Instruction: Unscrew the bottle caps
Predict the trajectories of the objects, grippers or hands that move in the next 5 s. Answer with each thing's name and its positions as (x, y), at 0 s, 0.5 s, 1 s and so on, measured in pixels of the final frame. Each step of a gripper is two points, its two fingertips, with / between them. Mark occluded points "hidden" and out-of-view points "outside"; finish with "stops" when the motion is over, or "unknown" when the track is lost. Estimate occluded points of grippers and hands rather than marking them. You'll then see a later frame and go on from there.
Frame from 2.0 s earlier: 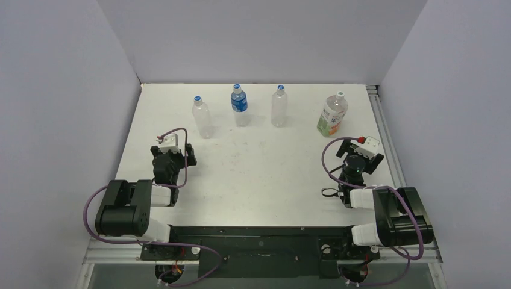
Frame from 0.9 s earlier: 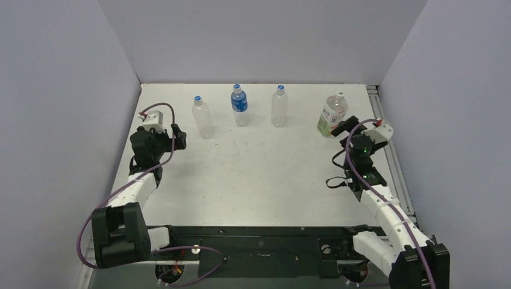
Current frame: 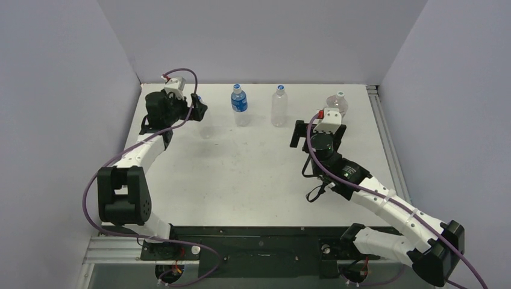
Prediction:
clear unlabeled bottle: (203, 118) (220, 103) (245, 81) (267, 92) (271, 96) (274, 98) stops
blue-labeled water bottle: (240, 106) (240, 106) (240, 106) (240, 106) (240, 106) (240, 106) (240, 106) (240, 106) (239, 107) (239, 109) (237, 119)
robot's left gripper: (187, 102)/(207, 106) (200, 104)/(207, 106) (193, 101)/(212, 108) (202, 93)/(219, 101) (215, 96)/(226, 105) (181, 109)/(196, 110) (178, 119)/(196, 123) (177, 120)/(195, 124) (179, 122)/(197, 126) (180, 122)/(198, 126) (193, 128)/(207, 136)
robot's right gripper: (297, 130)/(325, 132) (295, 132)/(321, 133) (295, 133)/(320, 134) (293, 135)/(317, 135) (289, 132)/(315, 132) (241, 101)/(264, 98) (230, 99)/(251, 94) (229, 94)/(248, 89) (229, 89)/(244, 86) (235, 92)/(241, 90) (240, 105)/(247, 104)

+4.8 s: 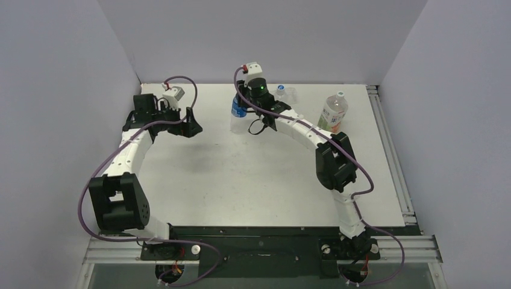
blue-labeled water bottle: (239, 111) (235, 137) (225, 155) (227, 152) (228, 148) (231, 146) (234, 145) (234, 143) stops
blue bottle cap: hidden (247, 116) (237, 132) (240, 129) (242, 125) hidden hidden hidden hidden (249, 114) (247, 114)
robot's left gripper: (185, 123)/(202, 129) (205, 137)/(214, 156) (211, 147)/(220, 173) (222, 146)/(229, 173) (230, 149)/(232, 159) (231, 140)/(235, 151) stops
robot's right gripper: (237, 97)/(244, 95) (239, 122)/(246, 119) (230, 138)/(238, 134) (233, 136)/(242, 132) (235, 133)/(244, 130) (233, 110)/(252, 108) (233, 112)/(247, 111) (237, 113)/(254, 112) (244, 116)/(261, 114) (242, 115)/(252, 114) (239, 116)/(246, 112)

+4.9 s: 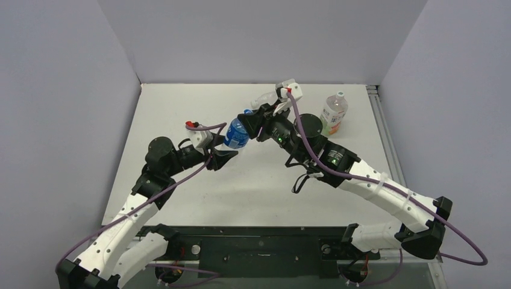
blue-labeled water bottle: (234, 139) (239, 152) (236, 141) (236, 142) (237, 143) (237, 144) (237, 144) (240, 150) (241, 153) (238, 145) (235, 140)
blue bottle cap: (248, 113) (240, 122) (238, 111) hidden hidden hidden hidden hidden (247, 123) (245, 117) (243, 113)
robot's left gripper: (230, 139)/(237, 150) (239, 154)/(241, 165) (235, 143)/(240, 152) (232, 138)/(239, 147) (234, 142)/(240, 152) (235, 144)/(240, 153) (235, 144)/(240, 153) (238, 149)/(243, 159) (243, 159)/(244, 170) (235, 141)/(241, 151) (232, 138)/(238, 148)
robot's right gripper: (239, 116)/(247, 113) (233, 128)/(237, 122) (234, 122)/(255, 111) (227, 113)/(247, 108) (231, 113)/(243, 110) (233, 110)/(243, 108) (233, 112)/(242, 110) (237, 118)/(244, 114) (236, 131)/(240, 124) (240, 108)/(257, 103) (238, 114)/(253, 110)

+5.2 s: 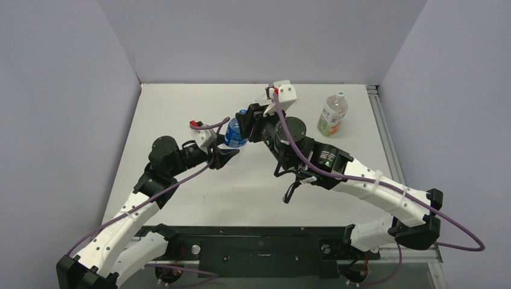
blue-labeled water bottle: (234, 140) (239, 148) (243, 155) (244, 153) (236, 142) (235, 140) (238, 151) (243, 164) (244, 148) (238, 139) (236, 139)
blue bottle cap: (243, 113) (248, 120) (252, 125) (252, 125) hidden hidden hidden (254, 137) hidden hidden hidden
robot's left gripper: (232, 138)/(238, 148) (231, 140)/(238, 149) (242, 158)/(244, 169) (241, 155)/(244, 165) (231, 141)/(238, 150) (230, 140)/(237, 150) (236, 151)/(240, 161) (243, 166)/(243, 177) (239, 149)/(244, 159) (231, 139)/(238, 149) (230, 139)/(238, 148)
robot's right gripper: (238, 114)/(251, 111) (237, 112)/(245, 109) (246, 131)/(250, 125) (253, 121)/(269, 111) (239, 115)/(255, 111) (241, 113)/(250, 112) (245, 124)/(252, 119) (247, 141)/(251, 133) (252, 107)/(273, 102) (246, 106)/(262, 106) (241, 110)/(256, 109)

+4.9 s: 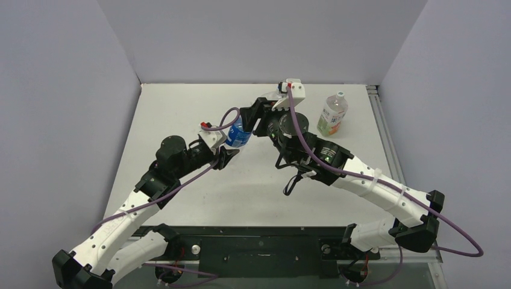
blue-labeled water bottle: (236, 139) (236, 139) (240, 143) (244, 148) (243, 146) (241, 141) (243, 144) (244, 146) (244, 146) (241, 141) (238, 137)
robot's left gripper: (230, 139)/(238, 148) (230, 139)/(238, 149) (242, 160)/(246, 170) (244, 160)/(246, 171) (238, 144)/(244, 155) (236, 141)/(243, 151) (236, 143)/(243, 153) (245, 158)/(248, 169) (243, 153)/(247, 163) (234, 136)/(242, 147) (234, 136)/(241, 146)
robot's right gripper: (241, 109)/(257, 109) (244, 110)/(252, 110) (253, 131)/(258, 126) (256, 129)/(270, 117) (245, 106)/(264, 103) (245, 112)/(255, 111) (243, 115)/(252, 113) (243, 127)/(247, 122) (247, 121)/(262, 110) (245, 111)/(268, 107) (245, 113)/(261, 110)

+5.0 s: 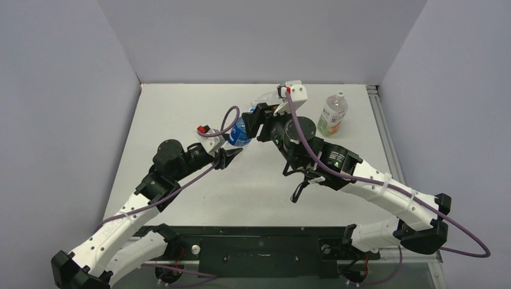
blue-labeled water bottle: (238, 137) (239, 137) (243, 137) (241, 145) (239, 148) (237, 150) (238, 151) (238, 152) (238, 151) (243, 146) (243, 143)
blue bottle cap: (252, 111) hidden hidden hidden hidden hidden (296, 172) stops
robot's left gripper: (234, 136)/(241, 146) (233, 136)/(240, 146) (233, 138)/(241, 148) (233, 149)/(240, 158) (231, 152)/(237, 162) (230, 153)/(236, 164) (231, 155)/(237, 165) (232, 155)/(238, 165) (232, 155)/(238, 164) (225, 149)/(241, 167) (188, 137)/(209, 142)
robot's right gripper: (245, 113)/(262, 111) (246, 112)/(256, 111) (259, 110)/(268, 108) (282, 101)/(291, 100) (292, 161)/(300, 161) (294, 170)/(301, 170) (288, 158)/(304, 160) (266, 126)/(284, 120) (237, 139)/(249, 129) (240, 128)/(247, 124) (236, 130)/(243, 127)

